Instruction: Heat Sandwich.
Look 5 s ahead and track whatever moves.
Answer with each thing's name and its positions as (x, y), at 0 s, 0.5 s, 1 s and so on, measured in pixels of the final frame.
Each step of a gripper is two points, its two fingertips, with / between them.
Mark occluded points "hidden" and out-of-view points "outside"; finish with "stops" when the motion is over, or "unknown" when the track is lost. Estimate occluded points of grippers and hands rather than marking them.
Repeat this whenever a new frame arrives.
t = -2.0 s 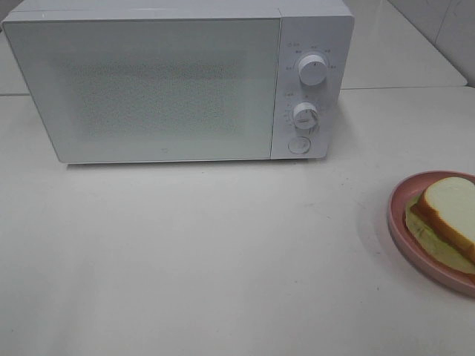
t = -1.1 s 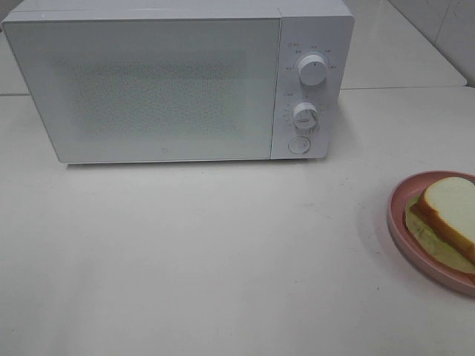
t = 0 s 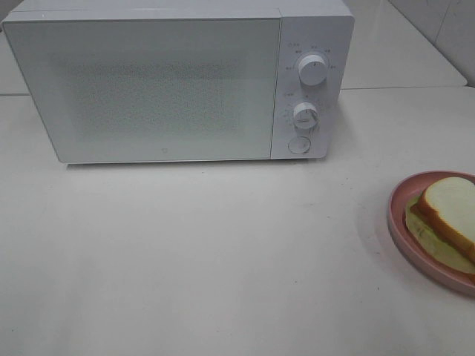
black robot gripper: outside outside (438, 108)/(468, 100) (405, 93)/(438, 90) (341, 119)/(375, 122) (308, 157)/(341, 162) (316, 149)/(338, 150) (323, 141)/(334, 138) (327, 151)/(332, 145) (322, 170)/(325, 164) (312, 170)/(315, 165)

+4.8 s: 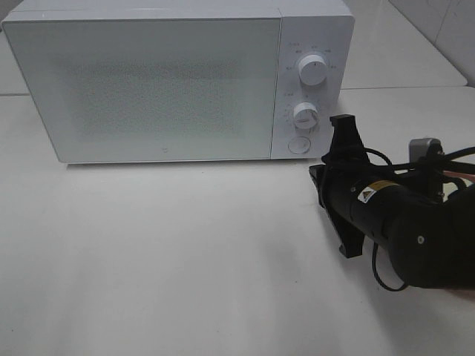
white microwave door: (151, 90) (151, 90) (151, 90) (151, 90) (151, 90) (151, 91) (139, 111) (109, 152) (88, 171) stops
black robot gripper: (314, 174)/(317, 168) (308, 166)/(311, 160) (303, 158)/(305, 153) (298, 151)/(300, 147) (297, 149)/(299, 145) (296, 147)/(298, 143) (295, 146)/(298, 142) (295, 146)/(298, 143) (296, 146)/(299, 142) (296, 147)/(298, 142) (291, 152)/(294, 148)

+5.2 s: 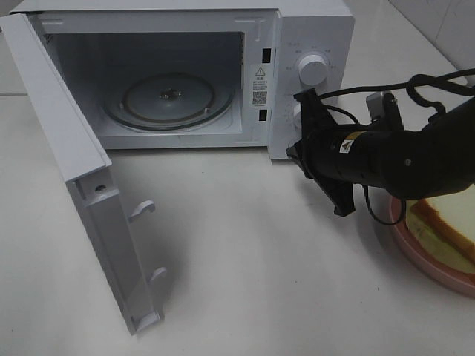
black robot gripper: (289, 154)/(292, 150) (324, 175)/(328, 171) (358, 196)/(364, 193) (381, 217)/(395, 208) (390, 230)/(416, 210) (396, 234)/(426, 213) (393, 243)/(423, 221) (390, 256)/(422, 232) (391, 264)/(423, 237) (404, 260)/(419, 243) (416, 259)/(423, 248)

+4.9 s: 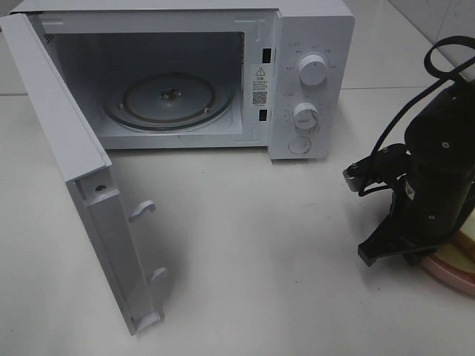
pink plate with sandwich: (456, 232) (466, 227) (472, 215) (467, 212) (457, 209) (421, 209) (384, 205) (346, 200) (314, 190) (293, 181) (292, 172)
black robot gripper: (413, 260)/(420, 248) (429, 255)/(435, 245) (444, 246)/(449, 237) (442, 244)/(447, 233) (437, 239)/(441, 227) (422, 216)/(426, 202) (412, 181)/(416, 162) (373, 178)/(373, 159) (342, 168)/(340, 149) (328, 153)/(324, 135) (336, 142)/(333, 124)

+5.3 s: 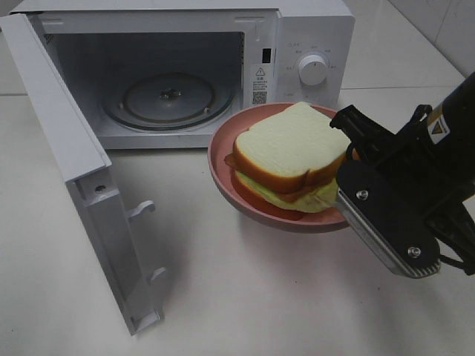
pink plate with sandwich: (291, 167) (261, 179) (233, 164) (205, 149) (181, 134) (168, 122) (166, 113) (164, 103) (162, 93) (167, 96) (167, 96)
black robot gripper: (341, 136)/(338, 118) (307, 150)/(304, 133) (275, 136)/(271, 119) (242, 121)/(239, 105) (213, 107)/(211, 92) (195, 94)/(193, 79) (187, 85)/(185, 71) (181, 77)/(179, 64) (175, 68)/(174, 56) (175, 73)/(174, 60) (180, 85)/(177, 58)

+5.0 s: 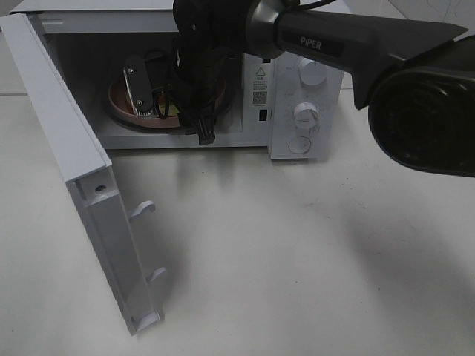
black robot gripper: (180, 85)/(177, 58) (193, 96)/(187, 56) (209, 105)/(203, 53) (243, 125)/(239, 68) (293, 149)/(298, 96) (343, 173)/(357, 124) (393, 197)/(416, 152) (462, 222)/(474, 182) outside outside outside

